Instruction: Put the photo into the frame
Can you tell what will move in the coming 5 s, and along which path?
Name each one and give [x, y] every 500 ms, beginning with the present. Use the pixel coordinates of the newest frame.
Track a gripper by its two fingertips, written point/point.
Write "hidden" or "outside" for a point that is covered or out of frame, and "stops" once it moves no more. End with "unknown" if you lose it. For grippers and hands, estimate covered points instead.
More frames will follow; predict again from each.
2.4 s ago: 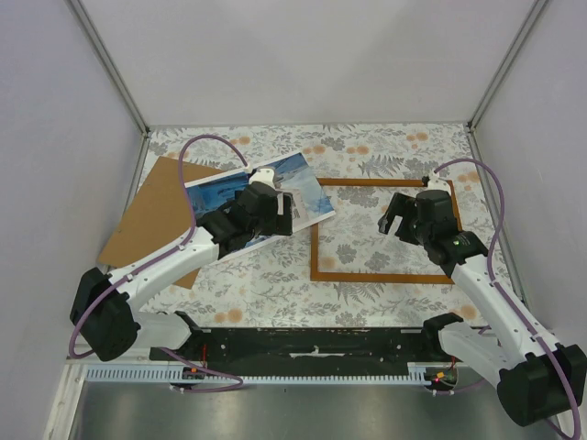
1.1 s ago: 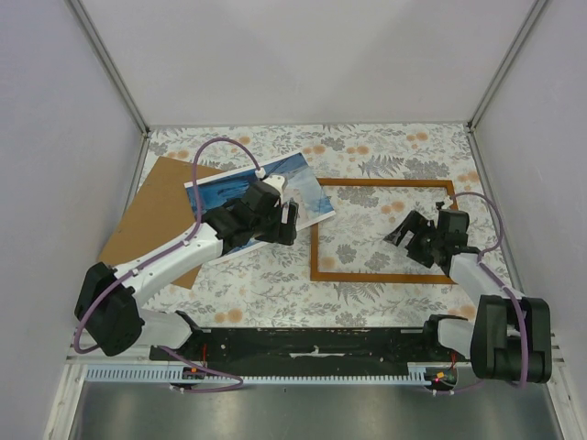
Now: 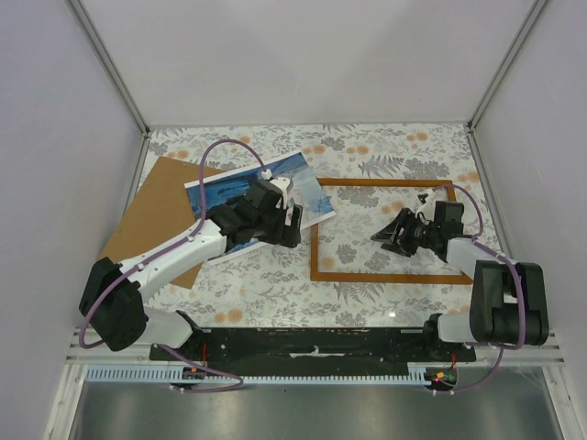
clear plastic sheet: [387, 230] [386, 229] [383, 225] [380, 222] [379, 221] [378, 220] [361, 215] [308, 188] [268, 187] [249, 191] [242, 191]
robot's left gripper: [272, 233]/[299, 239] [293, 237]/[316, 251] [316, 259]/[335, 286] [328, 260]/[347, 291] [326, 254]/[344, 279] [332, 256]/[332, 257] [333, 240]/[333, 240] [292, 174]/[292, 174] [265, 155]/[265, 155] [249, 166]/[249, 166] [244, 156]/[244, 156]
robot's right gripper: [372, 237]/[381, 245] [377, 232]/[377, 232] [391, 201]/[391, 201] [395, 197]/[395, 197] [390, 192]/[390, 192] [390, 192]/[390, 192] [401, 147]/[418, 174] [405, 156]/[425, 180] [344, 171]/[361, 184] [326, 181]/[343, 194] [323, 182]/[327, 185]

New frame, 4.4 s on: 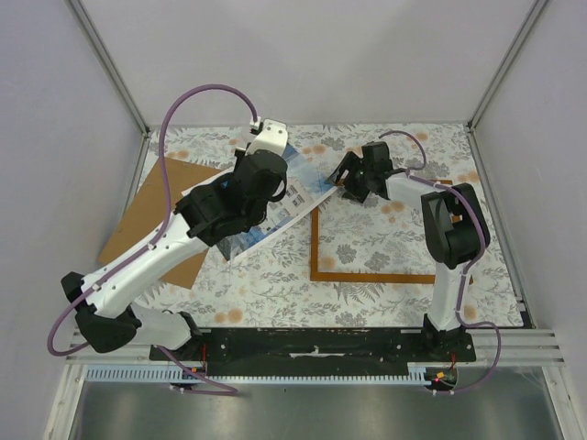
wooden picture frame: [387, 230] [387, 230] [387, 230] [387, 230] [387, 230] [387, 230] [387, 230] [387, 230] [386, 228] [371, 219] [371, 219]
blue building photo: [257, 198] [256, 198] [249, 199] [239, 199] [235, 197] [231, 199] stops
clear plastic sheet: [249, 191] [243, 191] [238, 192] [233, 192] [234, 192] [236, 194] [236, 194] [236, 194] [235, 194] [231, 194] [229, 194]
robot's left gripper: [251, 166]/[251, 166] [245, 156]/[245, 156] [240, 154]/[240, 154] [231, 144]/[231, 144] [231, 145]/[231, 145] [234, 150]/[234, 150] [235, 151]/[235, 151] [235, 151]/[235, 151] [235, 151]/[235, 151] [221, 150]/[221, 150] [220, 150]/[220, 150]
robot's right gripper: [327, 182]/[344, 194] [323, 182]/[330, 187] [315, 170]/[315, 170] [285, 161]/[285, 161] [280, 161]/[296, 168] [323, 162]/[347, 167] [312, 226]/[334, 226] [307, 240]/[327, 239] [313, 242]/[319, 241] [314, 256]/[319, 254] [316, 259]/[321, 256]

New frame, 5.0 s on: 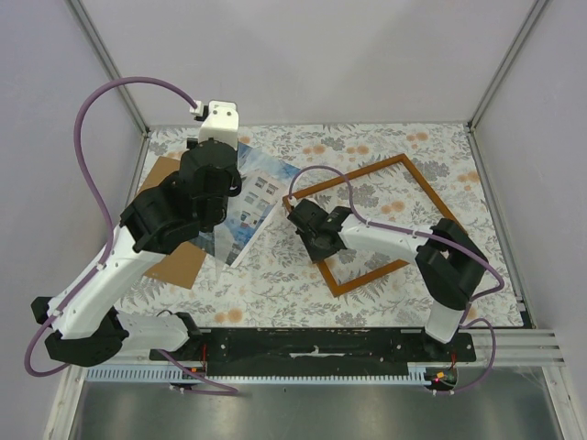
wooden picture frame: [371, 220] [364, 214] [369, 198] [365, 183] [351, 172] [332, 165] [333, 160] [337, 159] [345, 158] [357, 158] [371, 159]
clear plastic sheet: [229, 194] [227, 194] [227, 196] [229, 193] [240, 184] [264, 175] [285, 167] [307, 165] [325, 165] [341, 165] [349, 166]
robot's left gripper: [220, 150]/[220, 150] [215, 150]/[215, 150] [210, 154]/[210, 154] [215, 160]/[215, 160] [241, 138]/[241, 138] [264, 133]/[264, 133] [281, 132]/[281, 132] [302, 131]/[302, 131] [325, 135]/[325, 135] [341, 137]/[341, 137] [351, 142]/[351, 142]
robot's right gripper: [315, 258]/[321, 255] [309, 243]/[315, 240] [319, 206]/[325, 205] [326, 174]/[332, 176] [323, 145]/[328, 147] [313, 131]/[317, 135] [324, 120]/[327, 125] [332, 119]/[334, 124] [342, 118]/[344, 123] [349, 117]/[354, 128] [358, 120]/[368, 131]

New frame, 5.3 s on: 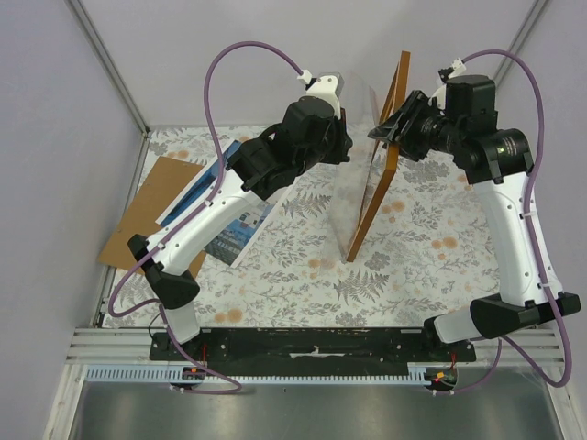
wooden picture frame: [379, 160] [395, 167] [393, 173] [379, 178] [359, 175] [342, 170] [338, 179] [334, 189] [332, 201] [330, 214] [330, 214]
clear plastic sheet: [353, 167] [355, 168] [351, 169] [306, 167] [261, 162] [238, 158] [246, 159] [254, 160] [257, 162] [257, 165] [252, 165]
robot's left gripper: [351, 142]/[351, 142] [352, 141]/[352, 141] [349, 142]/[349, 142] [309, 128]/[309, 128] [222, 81]/[222, 81] [222, 87]/[222, 87] [239, 95]/[239, 95] [245, 99]/[245, 99] [258, 111]/[258, 111] [256, 113]/[256, 113] [245, 111]/[245, 111]
robot's right gripper: [371, 132]/[383, 142] [395, 145]/[410, 152] [413, 158]/[421, 161] [405, 155]/[413, 159] [380, 148]/[387, 153] [387, 152]/[390, 157] [385, 173]/[387, 177] [389, 186]/[391, 190] [390, 207]/[395, 215] [399, 222]/[410, 233] [352, 212]/[375, 210]

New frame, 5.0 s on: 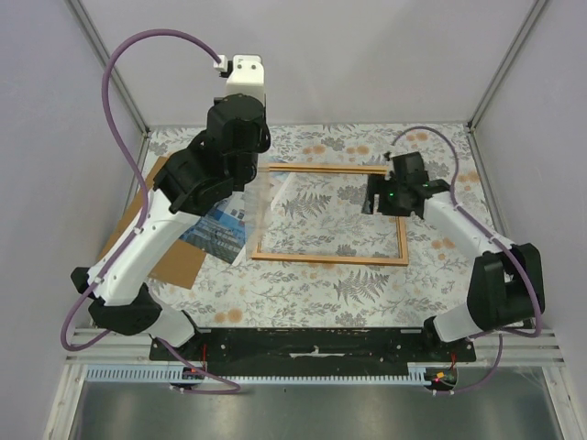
wooden picture frame: [330, 214] [330, 214] [330, 214] [338, 217] [344, 215] [342, 221] [347, 231] stops
clear plastic sheet: [254, 165] [232, 167] [232, 167] [235, 169] [235, 170] [231, 171] [228, 173] [229, 174] [247, 172] [268, 167] [274, 164]
robot's left gripper: [249, 112]/[249, 112] [213, 97]/[213, 97] [212, 97]/[212, 97] [215, 99]/[215, 99] [216, 99]/[216, 99] [209, 99]/[209, 99] [197, 100]/[197, 100] [204, 105]/[204, 105] [246, 112]/[246, 112] [260, 112]/[260, 112] [263, 114]/[263, 114]
robot's right gripper: [364, 210]/[387, 212] [313, 254]/[329, 237] [311, 268]/[323, 250] [317, 263]/[320, 256] [315, 252]/[317, 249] [284, 223]/[288, 222] [294, 212]/[297, 212] [282, 210]/[300, 212] [332, 155]/[357, 161] [328, 141]/[334, 140] [322, 139]/[319, 141]

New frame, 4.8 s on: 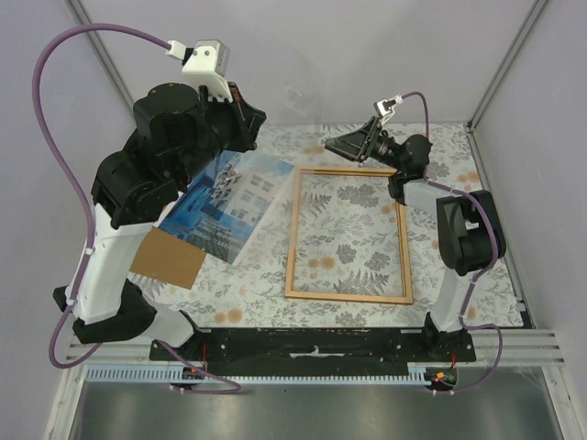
clear plastic sheet: [275, 165] [273, 163] [271, 161] [273, 158] [276, 155] [292, 168] [312, 187] [332, 206] [342, 221] [347, 232] [349, 234]
robot's left gripper: [263, 113]/[263, 113] [262, 109]/[262, 109] [255, 108]/[255, 108] [237, 101]/[237, 101] [219, 112]/[219, 112] [233, 125]/[233, 125] [263, 138]/[263, 138] [278, 163]/[288, 161] [292, 186]/[308, 183] [296, 197]/[313, 193] [295, 195]/[314, 190]
robot's right gripper: [327, 143]/[326, 146] [311, 140]/[306, 140] [309, 142]/[304, 146] [310, 149]/[304, 152] [321, 150]/[311, 149] [326, 165]/[322, 158] [349, 153]/[349, 153] [361, 169]/[361, 169] [368, 183]/[368, 183] [370, 195]/[370, 195] [370, 200]/[370, 200]

